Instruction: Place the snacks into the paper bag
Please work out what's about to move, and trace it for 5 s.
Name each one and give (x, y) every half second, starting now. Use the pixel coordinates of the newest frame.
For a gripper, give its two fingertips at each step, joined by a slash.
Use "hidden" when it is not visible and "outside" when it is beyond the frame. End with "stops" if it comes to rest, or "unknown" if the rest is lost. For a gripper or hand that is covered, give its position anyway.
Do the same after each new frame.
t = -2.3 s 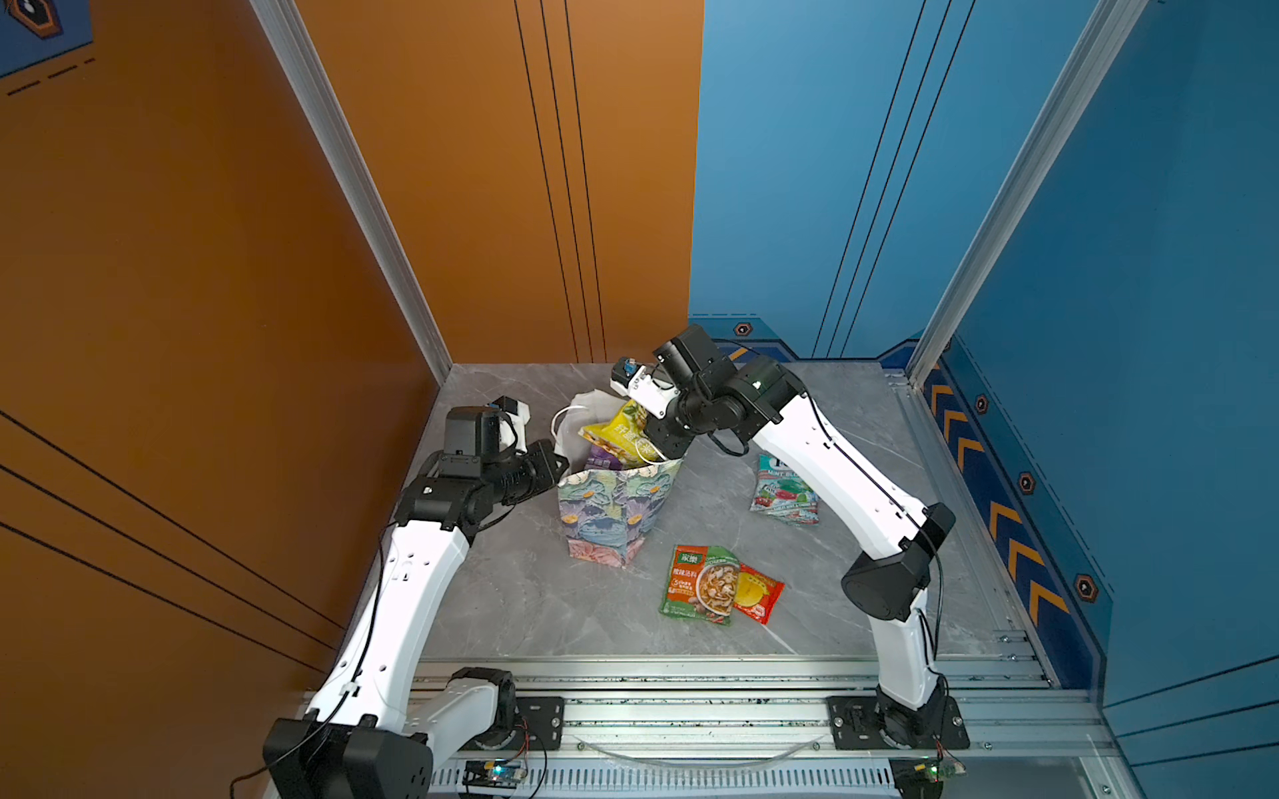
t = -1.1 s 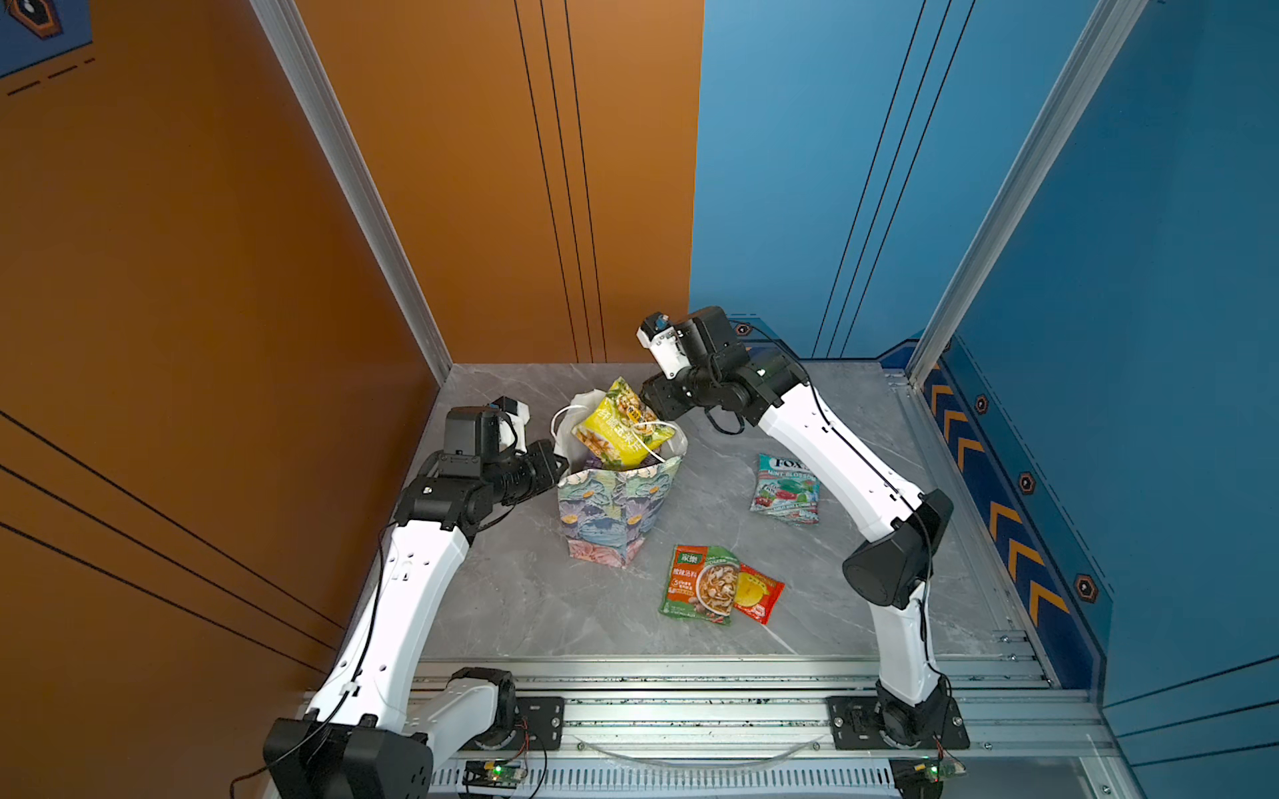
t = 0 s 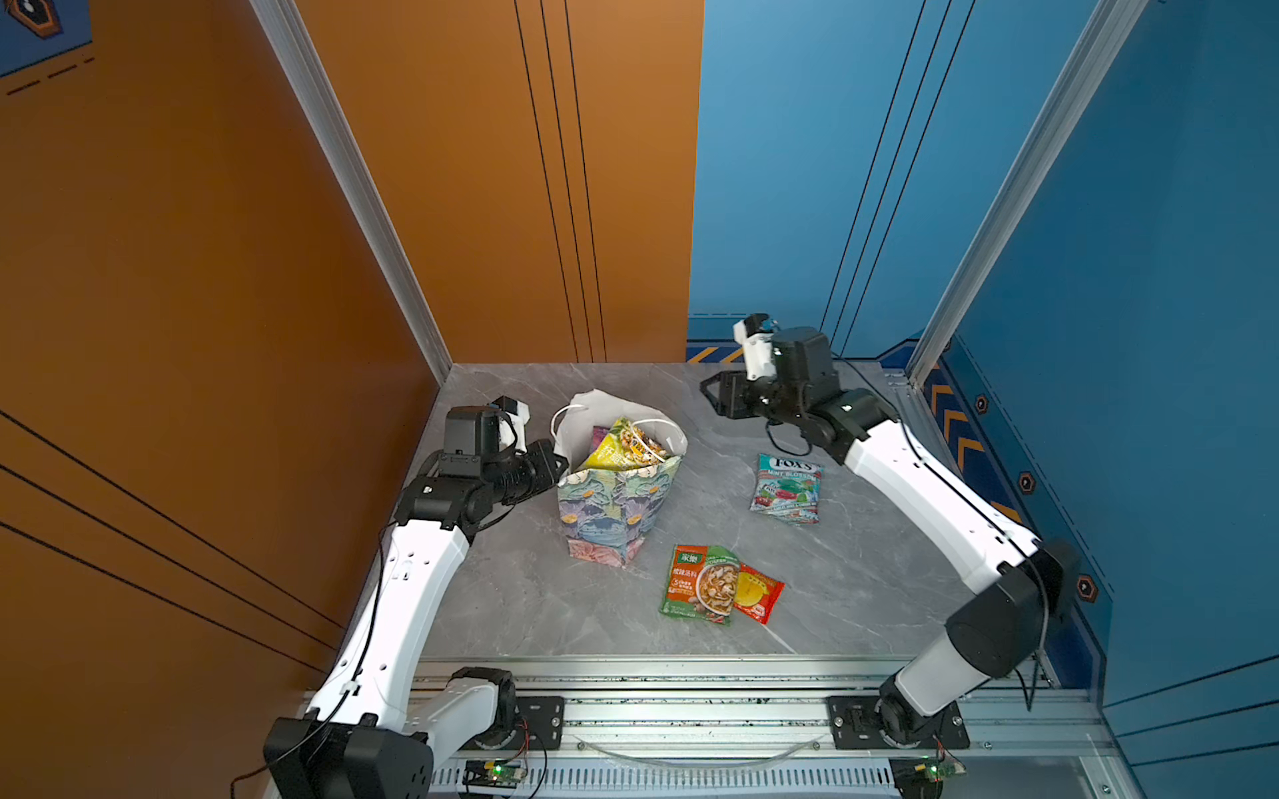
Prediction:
teal Fox's candy bag: (785, 487) (785, 487) (785, 487) (785, 487) (783, 485) (776, 468) (744, 408) (686, 360) (632, 358) (610, 384) (606, 410)
robot's right gripper: (700, 388)/(723, 386) (808, 471)/(831, 484) (820, 480)/(839, 498) (802, 484)/(820, 501) (801, 483)/(803, 485) (796, 468)/(797, 469) (766, 395)/(767, 395) (707, 341)/(707, 341) (656, 347)/(656, 347) (634, 374)/(634, 374) (628, 405)/(629, 405)

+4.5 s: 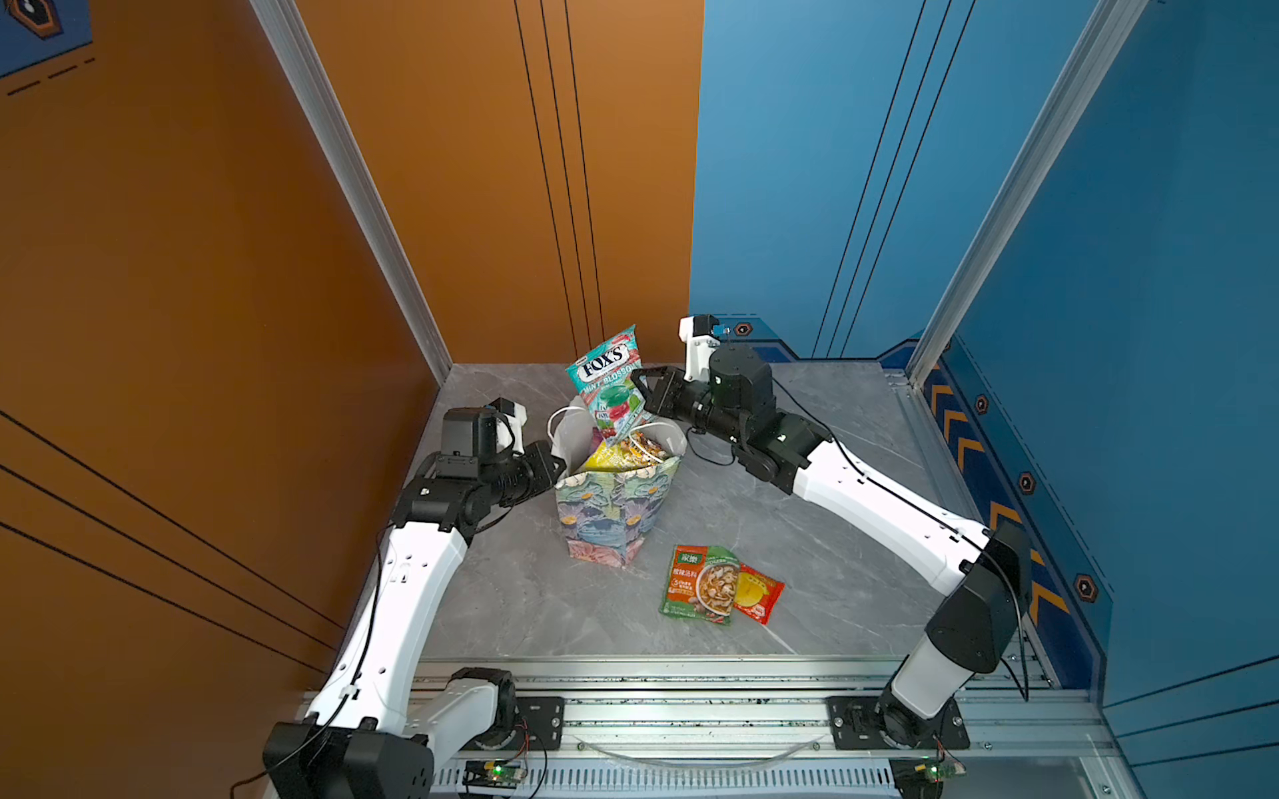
teal Fox's candy bag: (610, 384) (606, 410) (609, 425) (611, 432) (607, 435) (605, 435) (605, 444) stops
robot's right gripper: (634, 374)/(634, 374) (628, 405)/(629, 405) (632, 425)/(633, 425) (640, 407)/(658, 413) (607, 400)/(627, 397) (603, 430)/(622, 424) (598, 439)/(616, 434) (615, 412)/(636, 409) (699, 445)/(718, 448) (751, 553)/(769, 563) (742, 591)/(758, 605)

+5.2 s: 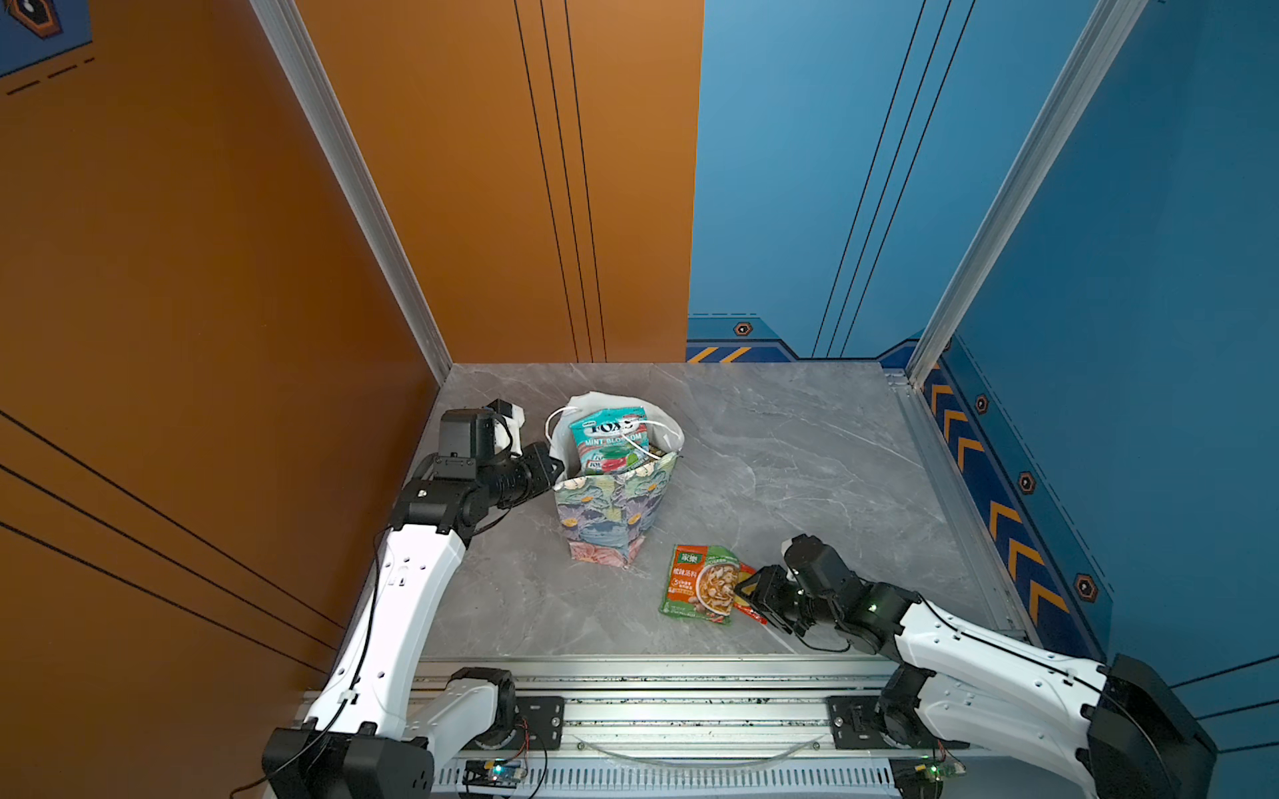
green and orange food packet: (701, 583) (701, 583) (694, 577) (702, 533) (717, 460) (702, 373) (657, 342) (603, 368) (595, 405) (582, 421) (594, 436)
robot's right gripper: (736, 591)/(752, 605) (722, 592)/(737, 606) (714, 586)/(719, 591) (715, 534)/(715, 535) (726, 466)/(726, 466) (706, 378)/(707, 379) (660, 339)/(661, 339) (610, 383)/(611, 383) (604, 422)/(605, 422) (590, 430)/(591, 430) (611, 444)/(611, 445)

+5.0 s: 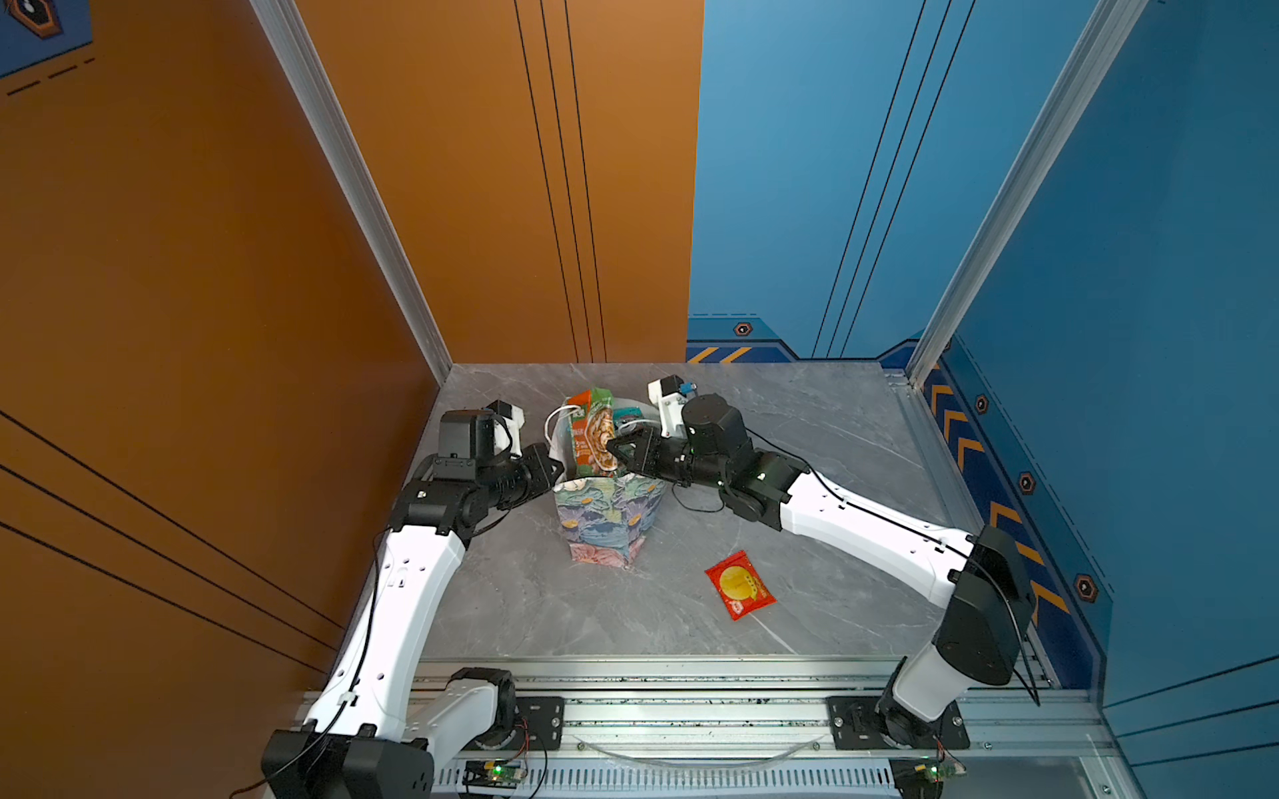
small red snack packet: (739, 585) (739, 585) (739, 585) (739, 585) (739, 585) (739, 585) (739, 585) (739, 585) (739, 585) (730, 577) (732, 552)
robot's right gripper: (609, 445)/(610, 445) (630, 430)/(641, 435) (611, 415)/(626, 415) (590, 444)/(605, 440) (594, 435)/(611, 432) (666, 434)/(683, 434) (753, 571)/(770, 579) (764, 607)/(780, 620) (756, 600)/(771, 616) (743, 590)/(748, 598) (746, 555)/(747, 555)

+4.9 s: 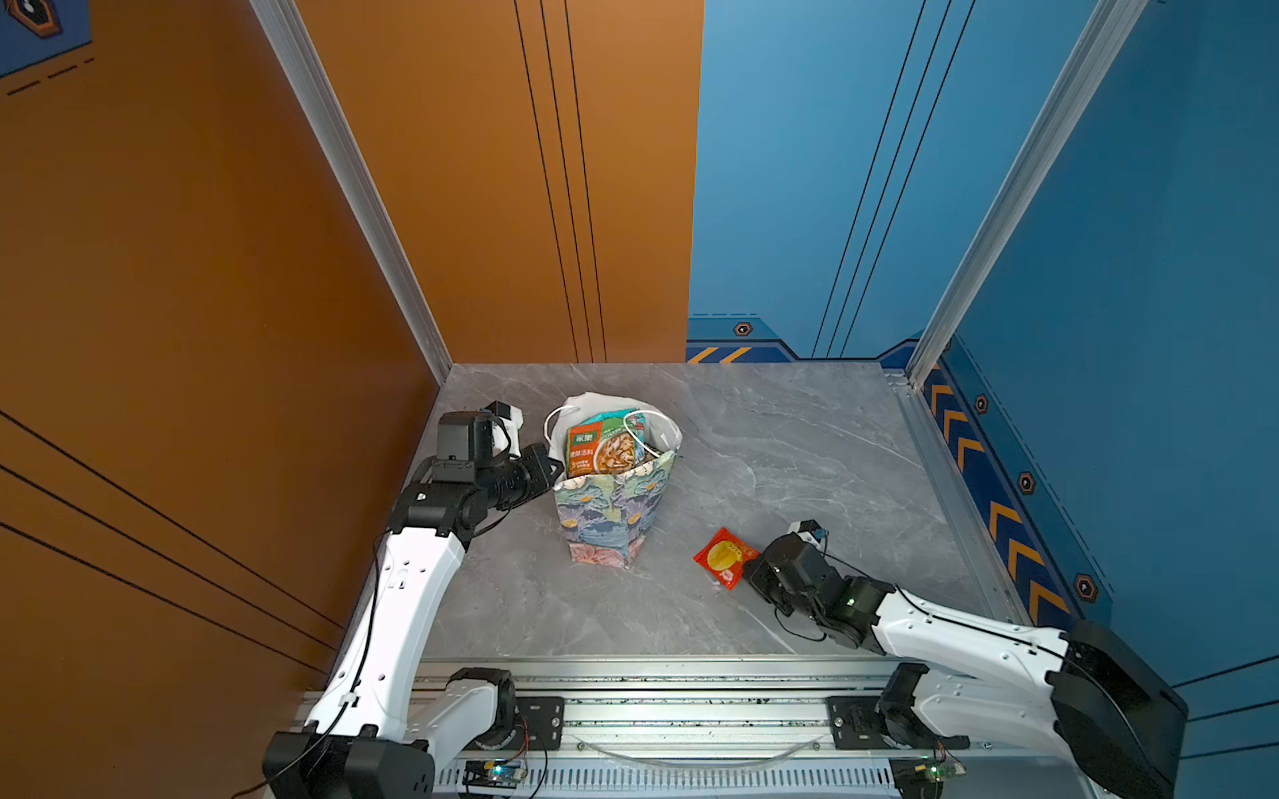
small red snack packet: (727, 559) (765, 507) (717, 398) (640, 359) (592, 395) (586, 421) (589, 447) stops
robot's left gripper: (562, 466)/(562, 466) (562, 466)/(562, 466) (563, 467)/(563, 467) (562, 467)/(563, 466) (560, 467)/(564, 465) (554, 466)/(563, 461) (547, 463)/(557, 457) (530, 452)/(544, 445) (476, 458)/(522, 442) (454, 494)/(502, 472) (479, 515)/(527, 504)
robot's right gripper: (746, 567)/(746, 567) (764, 504)/(765, 504) (721, 397)/(722, 397) (632, 351)/(633, 351) (593, 391)/(594, 391) (585, 413)/(586, 413) (606, 403)/(622, 403) (665, 382)/(691, 382) (764, 423)/(812, 429) (840, 472)/(893, 485) (839, 483)/(891, 491)

